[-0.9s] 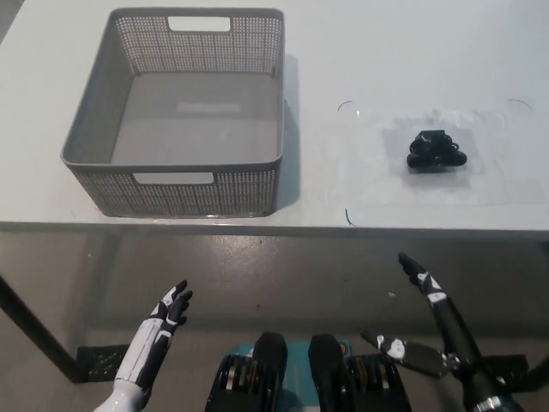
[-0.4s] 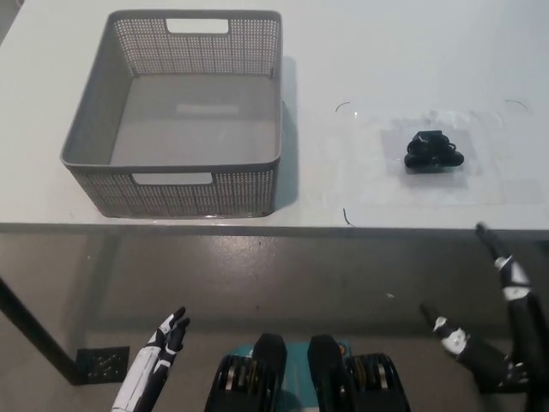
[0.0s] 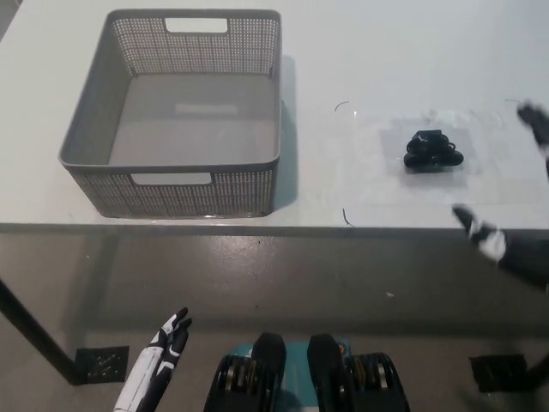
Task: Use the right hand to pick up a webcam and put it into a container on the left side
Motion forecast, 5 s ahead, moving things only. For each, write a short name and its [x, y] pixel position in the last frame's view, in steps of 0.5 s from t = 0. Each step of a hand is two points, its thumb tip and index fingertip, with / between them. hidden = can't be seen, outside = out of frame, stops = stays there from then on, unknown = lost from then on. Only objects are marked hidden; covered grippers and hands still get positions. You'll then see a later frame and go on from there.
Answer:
black webcam: [436, 150] [436, 150] [436, 150] [436, 150] [436, 150] [436, 150] [436, 150] [432, 152] [435, 153] [442, 150] [446, 139]
left robot hand: [190, 320]/[186, 309] [187, 334]/[186, 312] [177, 342]/[175, 319] [172, 345]/[169, 321] [170, 345]/[167, 320] [170, 346]/[166, 319] [171, 347]/[166, 320] [171, 343]/[167, 316] [172, 335]/[167, 308] [172, 323]/[167, 295] [172, 316]/[167, 287]
right robot hand: [454, 209]/[519, 108] [429, 56]/[476, 0] [389, 91]/[412, 32] [377, 116]/[389, 60] [385, 129]/[395, 76] [394, 132]/[404, 81] [404, 145]/[415, 100] [407, 161]/[417, 121] [413, 168]/[423, 129] [424, 162]/[431, 124] [428, 147]/[437, 115]

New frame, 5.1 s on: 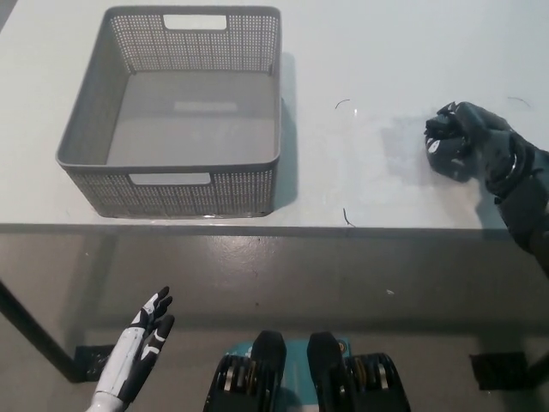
black webcam: [446, 136] [445, 57] hidden hidden [208, 58] [233, 124] [251, 163] [245, 164] stops
left robot hand: [172, 316]/[167, 287] [172, 316]/[167, 287] [170, 318]/[166, 288] [186, 323]/[181, 292] [211, 324]/[202, 289] [230, 322]/[216, 280] [241, 325]/[224, 278] [244, 329]/[228, 280] [240, 322]/[229, 281] [222, 312]/[218, 279] [207, 313]/[208, 283]
right robot hand: [428, 143]/[437, 113] [428, 69]/[444, 30] outside [245, 21]/[259, 1] [190, 73]/[197, 29] [195, 112]/[208, 67] [190, 95]/[219, 49] [198, 27]/[243, 14] [260, 0]/[333, 0] [372, 146]/[440, 90] [413, 310]/[459, 229]

